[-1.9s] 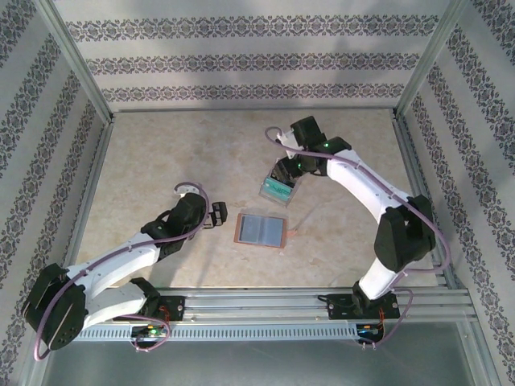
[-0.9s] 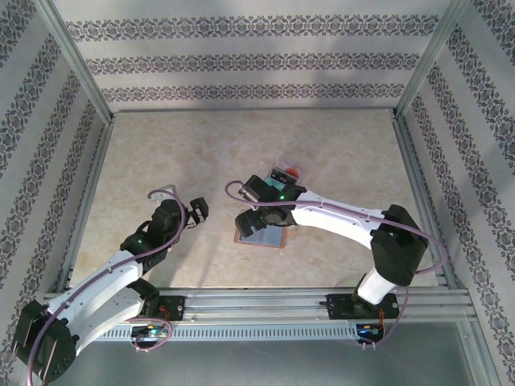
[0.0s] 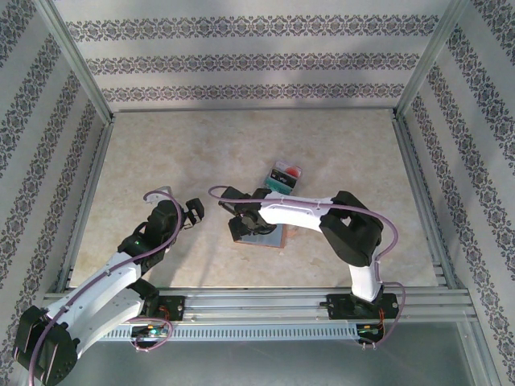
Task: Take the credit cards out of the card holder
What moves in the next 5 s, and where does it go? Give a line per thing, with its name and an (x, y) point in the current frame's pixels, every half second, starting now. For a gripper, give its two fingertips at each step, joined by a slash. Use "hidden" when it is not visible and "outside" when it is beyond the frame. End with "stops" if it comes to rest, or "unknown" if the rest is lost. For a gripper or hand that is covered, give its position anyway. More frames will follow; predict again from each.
robot's left gripper: (169, 212)/(195, 203) (170, 212)/(196, 203) (169, 211)/(196, 202) (172, 210)/(198, 202) (181, 213)/(208, 208) (207, 215)/(231, 218) (232, 229)/(242, 232) (242, 232)/(246, 234) stops
robot's right gripper: (240, 233)/(263, 226) (243, 232)/(259, 228) (249, 236)/(259, 233) (257, 237)/(268, 233) (267, 234)/(278, 231) (282, 229)/(294, 227) (275, 224)/(281, 224) (263, 231)/(268, 231) (262, 234)/(267, 235) stops

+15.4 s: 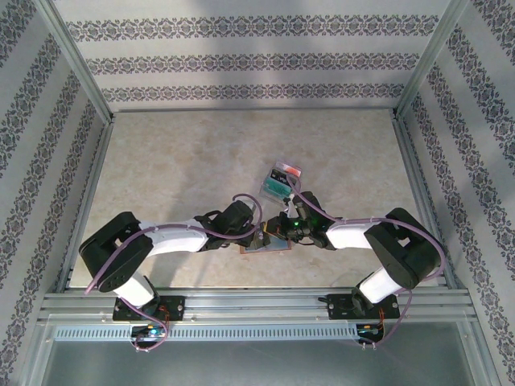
black VIP card: (261, 235) (267, 234) (273, 224) (277, 205) (280, 183) (283, 173) (284, 171) (284, 170) (284, 172) (283, 175) (283, 176)
robot's left gripper: (248, 232)/(251, 233) (249, 231)/(251, 232) (247, 227)/(250, 227) (239, 220)/(250, 224) (220, 215)/(247, 220) (212, 212)/(240, 216) (209, 213)/(237, 216) (207, 215)/(235, 217) (207, 215)/(235, 217) (208, 215)/(235, 217) (203, 212)/(231, 212)
robot's right gripper: (265, 229)/(265, 229) (270, 227)/(270, 227) (277, 222)/(277, 222) (284, 189)/(284, 189) (280, 173)/(280, 173) (284, 169)/(284, 169) (282, 169)/(282, 169) (280, 168)/(280, 168) (280, 171)/(281, 171) (279, 176)/(284, 170) (269, 177)/(280, 168)

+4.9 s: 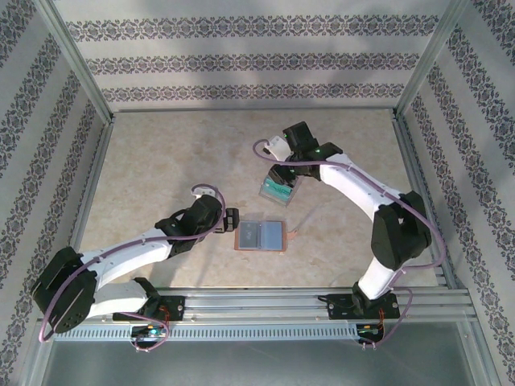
robot's left gripper: (205, 213)/(233, 213) (184, 215)/(211, 209) (175, 215)/(202, 206) (174, 216)/(200, 207) (174, 218)/(200, 208) (179, 215)/(204, 207) (192, 209)/(212, 206) (221, 222)/(231, 222) (244, 226)/(251, 227) (198, 216)/(216, 211) (176, 221)/(200, 210)
robot's right gripper: (274, 175)/(281, 167) (253, 216)/(271, 207) (244, 239)/(263, 232) (241, 239)/(261, 233) (246, 239)/(257, 235) (252, 236)/(265, 231) (266, 230)/(277, 226) (278, 230)/(288, 228) (281, 226)/(292, 224) (255, 233)/(266, 230) (238, 240)/(253, 234)

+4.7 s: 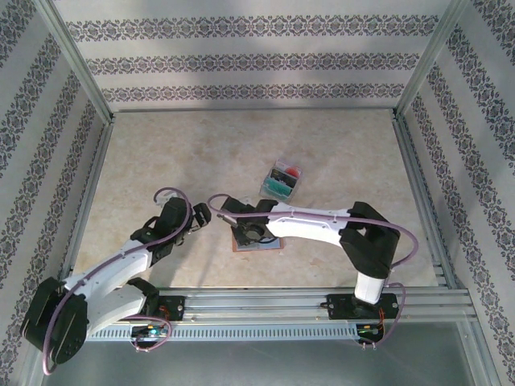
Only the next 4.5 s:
robot's left gripper: (181, 221)/(204, 210) (175, 223)/(200, 212) (176, 223)/(200, 212) (179, 217)/(204, 207) (191, 216)/(211, 211) (224, 228)/(233, 228) (238, 234)/(240, 234) stops
robot's right gripper: (243, 235)/(254, 231) (238, 242)/(254, 236) (243, 240)/(252, 236) (260, 232)/(271, 228) (275, 234)/(285, 231) (282, 223)/(292, 222) (261, 225)/(265, 225) (255, 230)/(259, 231) stops

